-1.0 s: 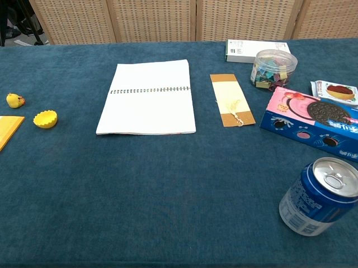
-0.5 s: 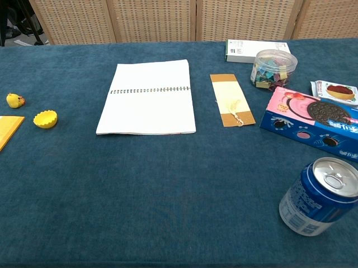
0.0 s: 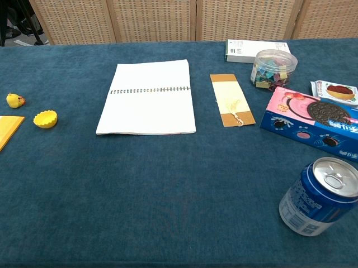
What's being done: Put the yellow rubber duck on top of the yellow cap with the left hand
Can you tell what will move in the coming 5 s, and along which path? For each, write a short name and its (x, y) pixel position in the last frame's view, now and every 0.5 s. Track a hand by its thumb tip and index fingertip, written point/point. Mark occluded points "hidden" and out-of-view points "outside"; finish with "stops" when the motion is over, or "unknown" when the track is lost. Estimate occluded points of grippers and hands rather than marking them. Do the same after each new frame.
yellow rubber duck: (15, 100) (15, 100) (15, 100) (15, 100) (15, 100) (15, 100) (15, 100) (15, 101) (13, 103) (12, 97) (27, 87)
left hand: outside outside outside outside (1, 101)/(13, 89) (2, 102)/(14, 91) (7, 103)/(17, 94) (8, 106)/(17, 97) (9, 107)/(17, 99) (8, 99)/(16, 92) (22, 90)/(31, 82)

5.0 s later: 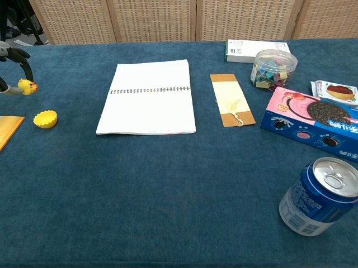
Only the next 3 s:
yellow rubber duck: (27, 87) (47, 93) (44, 105) (45, 111) (45, 116) stops
left hand: (22, 90)/(31, 82) (41, 97)/(51, 88) (38, 110)/(48, 100) (39, 115)/(49, 106) (37, 115)/(46, 102) (24, 96)/(36, 60) outside

